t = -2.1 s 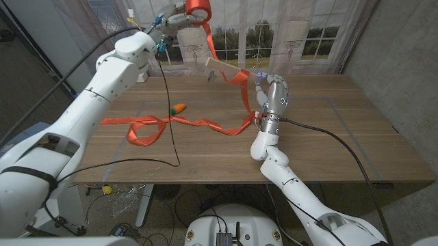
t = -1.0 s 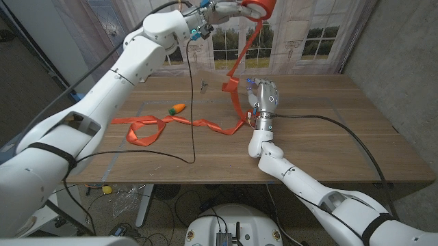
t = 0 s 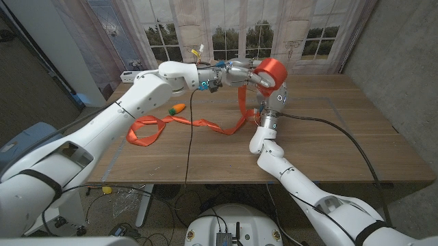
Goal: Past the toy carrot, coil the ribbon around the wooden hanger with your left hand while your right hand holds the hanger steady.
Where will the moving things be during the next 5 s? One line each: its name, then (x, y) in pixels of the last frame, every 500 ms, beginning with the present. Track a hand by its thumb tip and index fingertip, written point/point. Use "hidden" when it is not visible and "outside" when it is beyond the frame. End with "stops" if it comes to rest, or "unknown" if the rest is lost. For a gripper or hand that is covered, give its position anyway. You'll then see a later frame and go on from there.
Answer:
orange ribbon roll: (270, 74) (259, 98) (242, 105) (225, 111) (205, 104) (188, 90) (181, 68) (190, 47) (204, 33) (221, 30) (226, 40)
wooden clip hanger: (242, 77) (251, 70) (257, 66) (262, 63) (262, 66) (255, 68) (244, 72) (231, 85) (224, 93) (225, 95) (230, 95)
long orange ribbon strip: (191, 120) (196, 118) (201, 117) (206, 115) (207, 115) (205, 114) (200, 116) (195, 118) stops
left robot hand: (269, 85)/(268, 66) (260, 107)/(259, 93) (244, 112)/(241, 100) (228, 118)/(223, 108) (209, 110)/(203, 101) (193, 96)/(186, 88) (187, 74)/(178, 66) (195, 56)/(186, 45) (208, 43)/(200, 29) (224, 40)/(217, 24) (228, 50)/(222, 32)
right robot hand: (260, 87)/(259, 77) (270, 80)/(270, 70) (275, 77)/(276, 68) (280, 74)/(283, 65) (281, 74)/(283, 65) (279, 74)/(281, 65) (269, 78)/(269, 68) (254, 85)/(252, 76) (246, 92)/(243, 83) (246, 95)/(244, 87) (251, 97)/(249, 89)

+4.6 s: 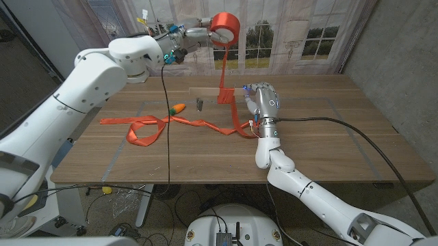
orange ribbon roll: (224, 29) (226, 42) (224, 58) (221, 74) (219, 94) (216, 104) (213, 114) (211, 120) (208, 124) (206, 128) (197, 133)
wooden clip hanger: (225, 95) (232, 95) (237, 98) (243, 100) (248, 105) (249, 110) (251, 116) (250, 119) (246, 121) (242, 123) (240, 125)
long orange ribbon strip: (193, 120) (193, 121) (193, 122) (190, 123) (190, 124) (191, 125) (191, 125) (190, 126) (189, 127) stops
left robot hand: (227, 40)/(220, 24) (228, 53)/(222, 35) (224, 69)/(222, 49) (220, 83)/(222, 65) (215, 101)/(220, 85) (212, 111)/(217, 94) (210, 121)/(214, 104) (211, 122)/(213, 105) (213, 117)/(215, 101) (216, 112)/(217, 97) (214, 100)/(213, 85)
right robot hand: (246, 96)/(244, 87) (252, 97)/(250, 89) (257, 99)/(256, 92) (261, 103)/(261, 95) (266, 107)/(266, 100) (267, 112)/(268, 105) (268, 116)/(270, 109) (266, 118)/(269, 110) (260, 118)/(265, 110) (255, 118)/(261, 109) (253, 102)/(259, 96)

